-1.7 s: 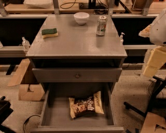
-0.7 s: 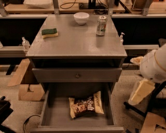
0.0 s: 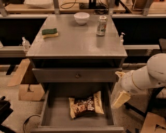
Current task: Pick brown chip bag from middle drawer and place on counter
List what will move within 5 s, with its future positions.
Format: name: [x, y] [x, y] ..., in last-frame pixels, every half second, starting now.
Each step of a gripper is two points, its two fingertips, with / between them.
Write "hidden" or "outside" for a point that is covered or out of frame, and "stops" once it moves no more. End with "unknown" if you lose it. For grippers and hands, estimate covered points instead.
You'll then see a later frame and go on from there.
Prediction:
robot gripper: [115, 73]/[113, 107] [116, 72]/[112, 106] [112, 75]/[109, 107] [106, 80]/[103, 109] [99, 85]/[98, 112] [96, 87]/[95, 113] [93, 88]/[91, 114] [90, 91]/[88, 115] [88, 95]/[86, 115] [86, 99]/[84, 112] [86, 101]/[84, 111]

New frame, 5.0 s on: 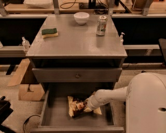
brown chip bag: [85, 105] [85, 105] [85, 107] [88, 108] [100, 99] [110, 89] [113, 84] [116, 76] [113, 56] [107, 40] [100, 33]
robot gripper: [86, 101]/[84, 111] [86, 101]/[84, 111] [86, 103]/[85, 111] [88, 102]/[88, 111] [100, 92]/[100, 101] [111, 81]/[110, 91] [114, 76]/[113, 85] [116, 67]/[114, 77] [112, 48]/[110, 57] [107, 32]/[104, 41] [100, 25]/[98, 34]

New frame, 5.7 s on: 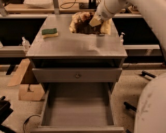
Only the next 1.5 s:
brown chip bag: [91, 23] [88, 24] [86, 25] [86, 34]
robot gripper: [91, 17]/[89, 24] [89, 18]/[87, 25] [87, 19]/[85, 26] [86, 21]/[83, 31]

